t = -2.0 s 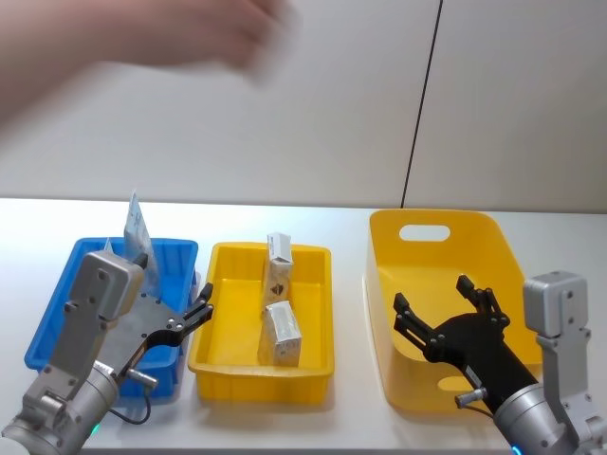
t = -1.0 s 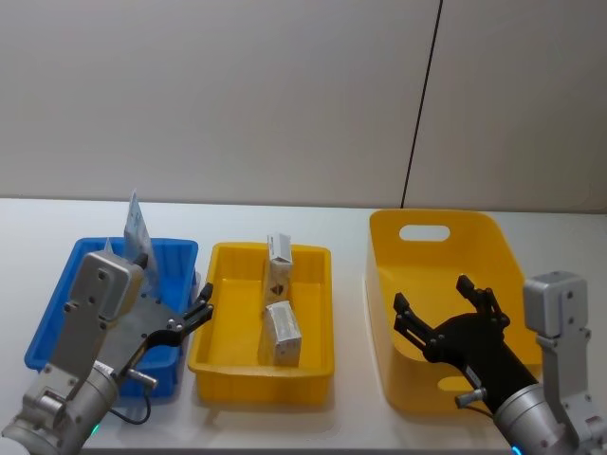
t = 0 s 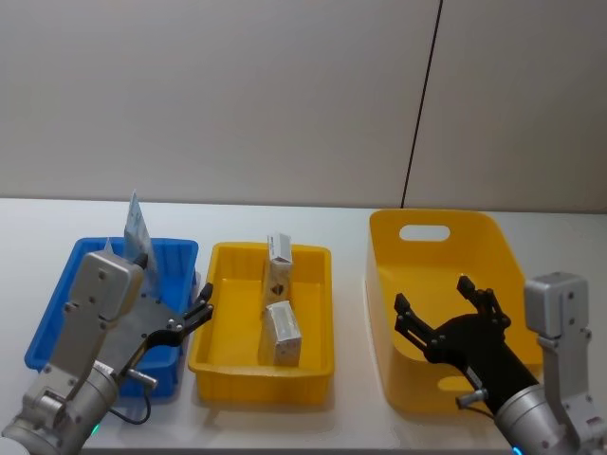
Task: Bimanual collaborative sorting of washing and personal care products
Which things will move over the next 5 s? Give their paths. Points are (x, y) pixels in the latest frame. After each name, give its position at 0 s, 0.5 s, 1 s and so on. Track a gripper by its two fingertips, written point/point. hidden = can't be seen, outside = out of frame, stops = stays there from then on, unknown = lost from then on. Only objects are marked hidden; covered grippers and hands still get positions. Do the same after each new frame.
white wrapped soap box: (280, 335) (280, 335) (280, 335) (280, 335) (280, 335) (280, 335) (280, 335) (279, 335) (278, 335) (281, 332) (294, 304)
robot's right gripper: (399, 298)/(460, 279) (405, 287)/(466, 269) (361, 253)/(418, 235) (310, 251)/(364, 232) (275, 270)/(327, 252) (255, 296)/(307, 279) (252, 314)/(305, 297) (249, 328)/(300, 309) (247, 330)/(287, 315) (264, 324)/(282, 318) (280, 284)/(296, 280)

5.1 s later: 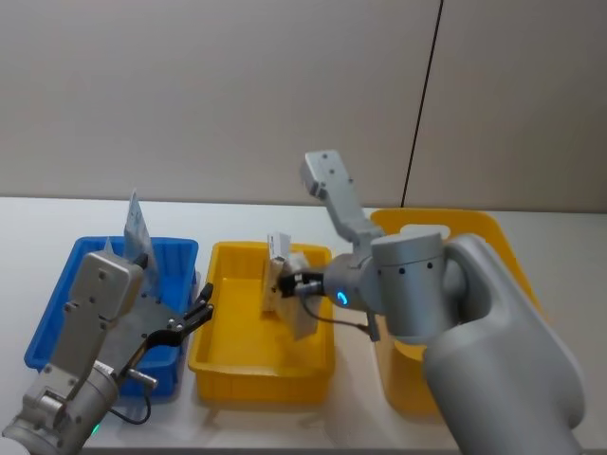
white wrapped soap box: (297, 297) (361, 274) (426, 252) (478, 252) (467, 308) (449, 310) stops
robot's left gripper: (147, 258)/(208, 289) (147, 258)/(208, 289) (147, 258)/(208, 289) (147, 258)/(208, 289) (147, 258)/(208, 289) (134, 261)/(197, 288) (107, 261)/(170, 284) (81, 257)/(146, 274) (73, 263)/(135, 276) (71, 277)/(128, 282) (89, 282)/(118, 282)
robot's right gripper: (284, 273)/(301, 269) (327, 212)/(345, 208) (416, 187)/(435, 184) (466, 208)/(502, 203) (466, 212)/(531, 201) (475, 215)/(543, 198) (489, 234)/(558, 212) (494, 244)/(564, 219) stops

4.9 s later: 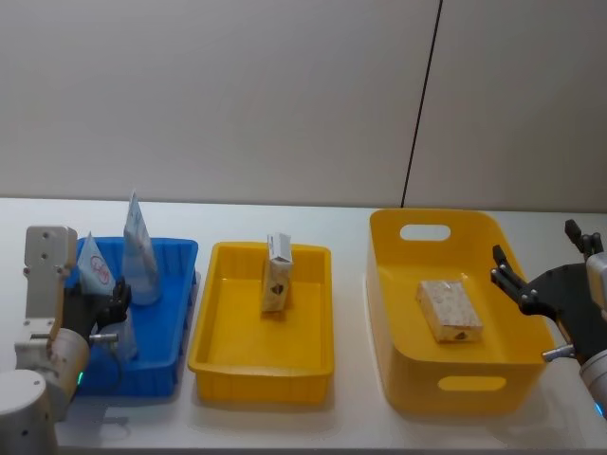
blue and white cleanser tube: (106, 301) (109, 299) (112, 290) (115, 276) (134, 258) (183, 231) (233, 215) (260, 209) (275, 205) (282, 204) (286, 204)
robot's left gripper: (85, 282)/(121, 282) (95, 280)/(117, 280) (101, 266)/(119, 266) (103, 252)/(120, 253) (125, 231)/(142, 234) (182, 204)/(198, 209) (235, 189)/(251, 195) (262, 184)/(277, 191) (276, 181)/(291, 189) (284, 180)/(299, 187) (286, 180)/(302, 187)
robot's right gripper: (496, 248)/(566, 223) (496, 248)/(566, 223) (496, 248)/(566, 223) (496, 248)/(566, 223) (496, 248)/(566, 223) (495, 248)/(565, 222) (461, 248)/(526, 217) (410, 254)/(466, 217) (365, 263)/(416, 225) (338, 268)/(385, 228) (320, 259)/(363, 220)

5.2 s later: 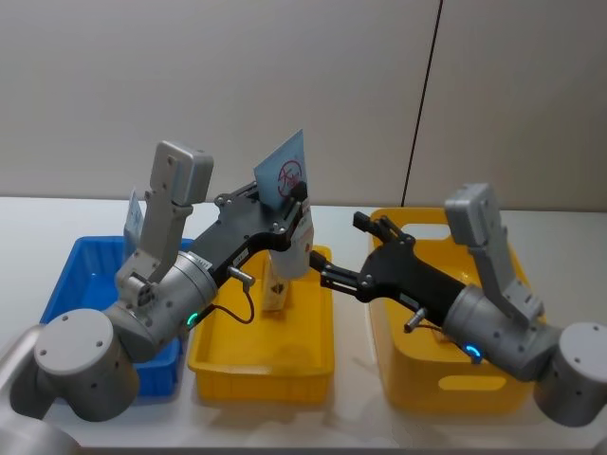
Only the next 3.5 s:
blue and white cleanser tube: (286, 204) (286, 204) (286, 205) (289, 206) (314, 200) (351, 188) (414, 193) (446, 247)
robot's left gripper: (287, 180)/(302, 187) (287, 180)/(303, 187) (287, 180)/(303, 187) (285, 178)/(307, 189) (272, 171)/(321, 195) stops
robot's right gripper: (309, 255)/(352, 216) (287, 245)/(325, 208) (276, 239)/(298, 218) (275, 236)/(286, 225) (290, 223)/(298, 217) (338, 209)/(346, 204) (403, 206)/(414, 202) (455, 217)/(495, 207)

